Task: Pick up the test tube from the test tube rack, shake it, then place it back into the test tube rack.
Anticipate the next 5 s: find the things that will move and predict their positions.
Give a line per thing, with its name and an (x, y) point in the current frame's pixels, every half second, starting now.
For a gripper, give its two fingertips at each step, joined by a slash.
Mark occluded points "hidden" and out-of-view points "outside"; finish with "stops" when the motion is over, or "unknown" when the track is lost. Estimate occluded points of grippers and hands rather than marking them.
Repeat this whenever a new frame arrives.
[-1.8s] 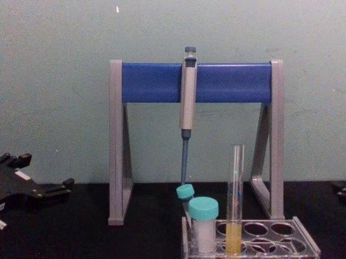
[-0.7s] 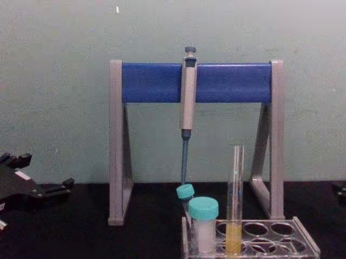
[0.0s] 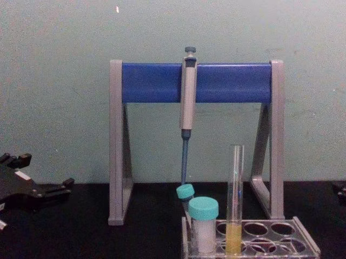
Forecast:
robot's right gripper: (336, 185)/outside (336, 185)/outside (336, 185)/outside (339, 189)/outside (315, 196)/outside (255, 206)/(293, 187) (224, 190)/(261, 180) (214, 185)/(251, 178) (213, 187)/(250, 179) (216, 186)/(246, 179) (226, 184)/(239, 181)

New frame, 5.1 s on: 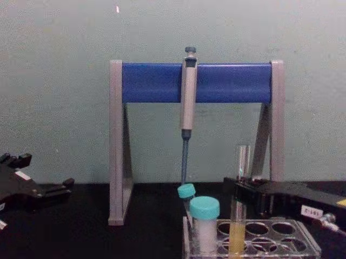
glass test tube with yellow liquid: (239, 210) (239, 210) (237, 208) (234, 204) (234, 192) (239, 156) (245, 128) (257, 125) (270, 122) (270, 143) (262, 132)
robot's right gripper: (228, 184)/(238, 181) (228, 184)/(237, 182) (228, 181)/(237, 178) (222, 178)/(231, 174) (220, 168)/(230, 164) (227, 122)/(237, 118) (232, 94)/(242, 91) (234, 92)/(244, 90) (259, 92)/(268, 90) (267, 111)/(276, 108) (230, 94)/(239, 92)

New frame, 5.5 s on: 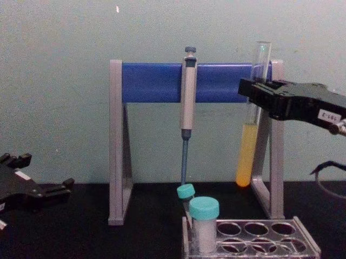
glass test tube with yellow liquid: (253, 114) (257, 118) (278, 122) (289, 145) (258, 133) (255, 124) (260, 118) (266, 112) (281, 112) (299, 142) (275, 126)
robot's right gripper: (243, 84)/(253, 82) (248, 87)/(258, 85) (265, 89)/(275, 87) (282, 114)/(292, 110) (243, 104)/(252, 101) (253, 81)/(262, 79) (258, 83)/(268, 80) (257, 83)/(266, 81) (272, 83)/(282, 81) (286, 110)/(296, 105) (244, 99)/(253, 97)

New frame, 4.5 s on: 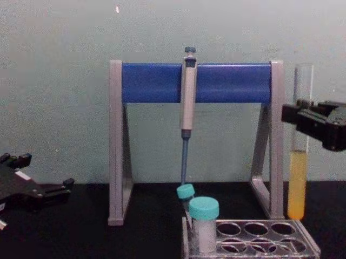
glass test tube with yellow liquid: (299, 142) (275, 126) (259, 113) (265, 114) (265, 116) (265, 117) (262, 122) (255, 141) (250, 155) (247, 166) (244, 176)
robot's right gripper: (286, 110)/(296, 105) (244, 99)/(253, 97) (251, 83)/(261, 81) (256, 84)/(266, 82) (257, 85)/(266, 83) (256, 86)/(265, 84) (254, 89)/(264, 87) (246, 105)/(254, 102) (238, 123)/(246, 120) (235, 134)/(244, 130) (233, 140)/(241, 136)

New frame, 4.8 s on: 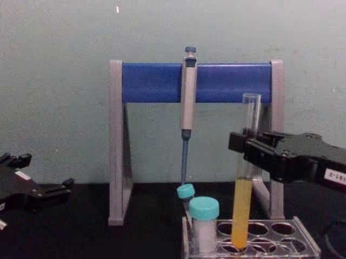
glass test tube with yellow liquid: (245, 172) (242, 183) (239, 193) (238, 201) (237, 204) (237, 208) (232, 210) stops
robot's right gripper: (233, 138)/(242, 134) (228, 149)/(237, 145) (226, 163)/(234, 159) (226, 175)/(235, 171) (225, 183)/(234, 179) (224, 185)/(233, 181) (222, 187)/(234, 180) (212, 191)/(241, 176) (210, 192)/(245, 175) (210, 187)/(245, 170) (247, 101)/(286, 91)

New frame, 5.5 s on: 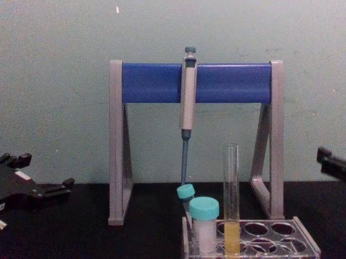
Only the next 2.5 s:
robot's right gripper: (322, 155)/outside (316, 207)/outside (315, 233)/outside stops

